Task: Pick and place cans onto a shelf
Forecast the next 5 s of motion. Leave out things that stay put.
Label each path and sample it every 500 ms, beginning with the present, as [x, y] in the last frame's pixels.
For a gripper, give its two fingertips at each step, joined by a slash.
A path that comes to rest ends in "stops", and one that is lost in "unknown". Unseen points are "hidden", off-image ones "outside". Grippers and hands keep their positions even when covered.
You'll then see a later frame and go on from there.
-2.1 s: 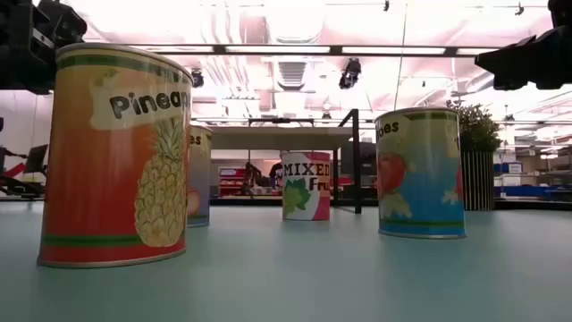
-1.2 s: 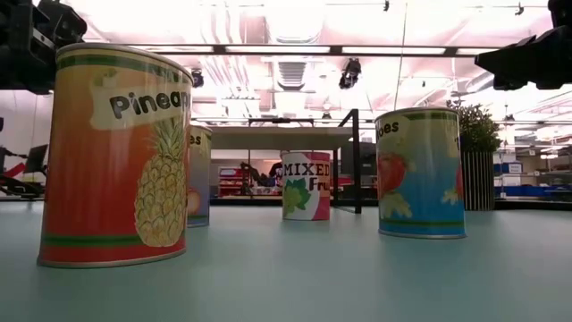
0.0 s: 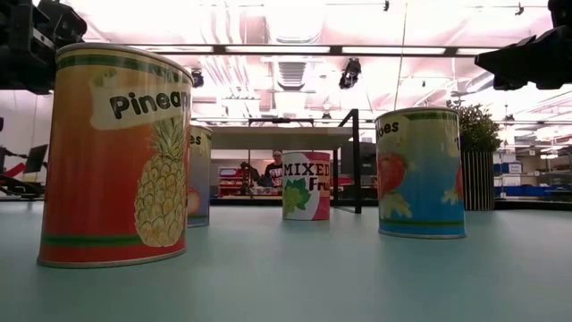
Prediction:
robot's left gripper: [143, 69]/[143, 69] [143, 69]/[143, 69] [143, 69]/[143, 69] [143, 69]/[143, 69] [143, 69]/[143, 69] [143, 61]/[143, 61] [133, 6]/[133, 6] outside outside [183, 4]/[183, 4] [205, 22]/[205, 22]
robot's right gripper: [483, 74]/[483, 74] [483, 74]/[483, 74] [483, 74]/[483, 74] [483, 74]/[483, 74] [483, 74]/[483, 74] [485, 66]/[484, 66] [471, 18]/[470, 18] [463, 0]/[463, 1] outside outside outside

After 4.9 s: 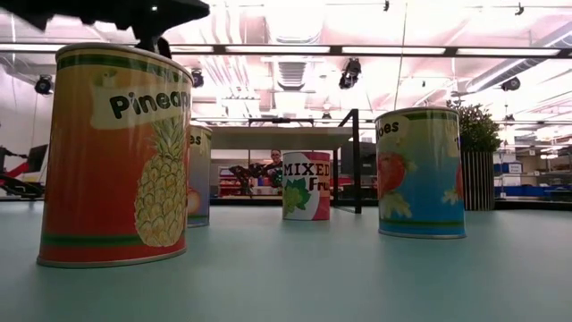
peach can: [177, 175] [177, 175] [177, 175] [177, 175] [177, 175] [177, 175] [178, 175] [178, 175] [178, 175] [177, 175] [182, 157]
robot's left gripper: [207, 9]/[207, 9] [183, 69]/[183, 68] [177, 104]/[192, 85] [173, 118]/[196, 100] [172, 129]/[194, 116] [166, 138]/[189, 126] [173, 131]/[197, 116] [178, 137]/[205, 119] [178, 142]/[204, 125] [175, 151]/[199, 137] [180, 132]/[201, 114]

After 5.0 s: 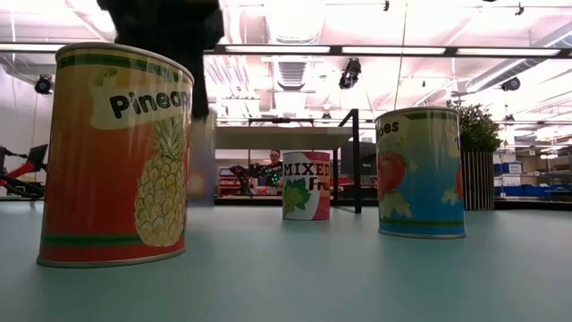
peach can: [182, 157] [218, 54] [218, 76] [210, 99] [206, 108] stops
robot's left gripper: [180, 132]/[201, 114] [220, 27]/[236, 7] [215, 70]/[232, 64] [204, 98]/[221, 89] [202, 99]/[221, 92] [201, 99]/[222, 91] [194, 93]/[216, 83] [207, 65]/[223, 54] [211, 90]/[214, 88] [216, 75]/[216, 75] [209, 93]/[209, 93]

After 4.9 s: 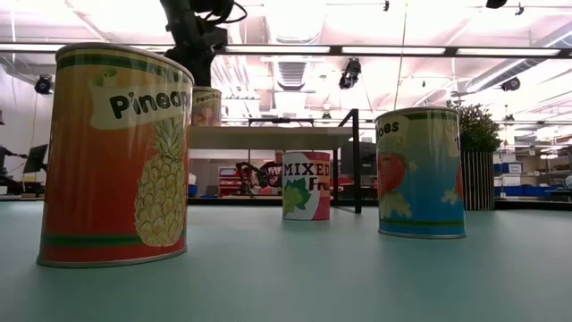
peach can: [204, 109] [200, 110] [195, 112] [193, 112] [191, 113] stops
robot's left gripper: [209, 92]/[209, 92] [204, 95]/[204, 95] [198, 98]/[198, 98] [195, 100]/[195, 100] [195, 99]/[195, 99] [192, 99]/[192, 99] [191, 96]/[191, 96] [214, 42]/[214, 42] outside outside outside

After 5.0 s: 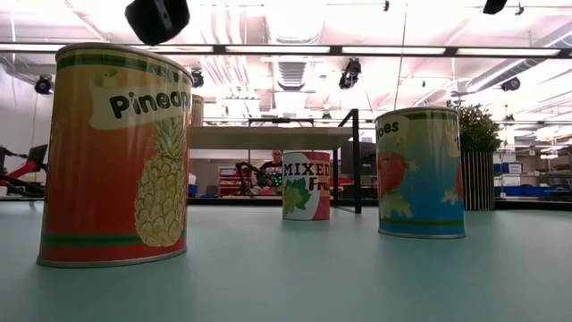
pineapple can: [118, 156] [118, 156] [118, 156] [118, 156] [118, 156] [120, 136] [154, 70] [203, 22] [193, 63] [185, 95] [185, 101]
robot's left gripper: outside outside outside [179, 31]/outside [158, 99]/[102, 45] [135, 135]/[78, 105] [169, 36]/[127, 7] [205, 3]/outside [188, 44]/[192, 40] [178, 91]/[185, 86] [178, 90]/[187, 87]

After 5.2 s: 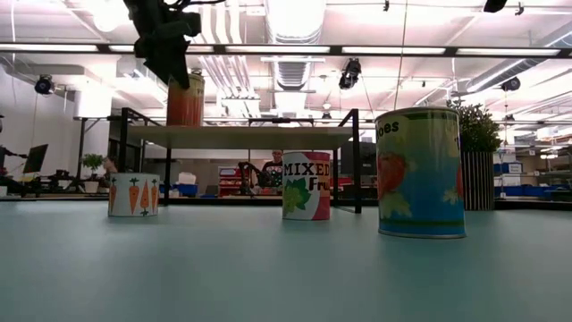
robot's left gripper: [178, 90]/[186, 87] [189, 62]/[202, 54] [188, 73]/[189, 72] [177, 78]/[177, 78] [178, 71]/[178, 71] outside [192, 58]/[192, 58] [176, 58]/[176, 58] [170, 71]/[170, 71] stops
robot's right gripper: outside outside outside outside outside outside outside outside outside outside [273, 15]/[273, 15]

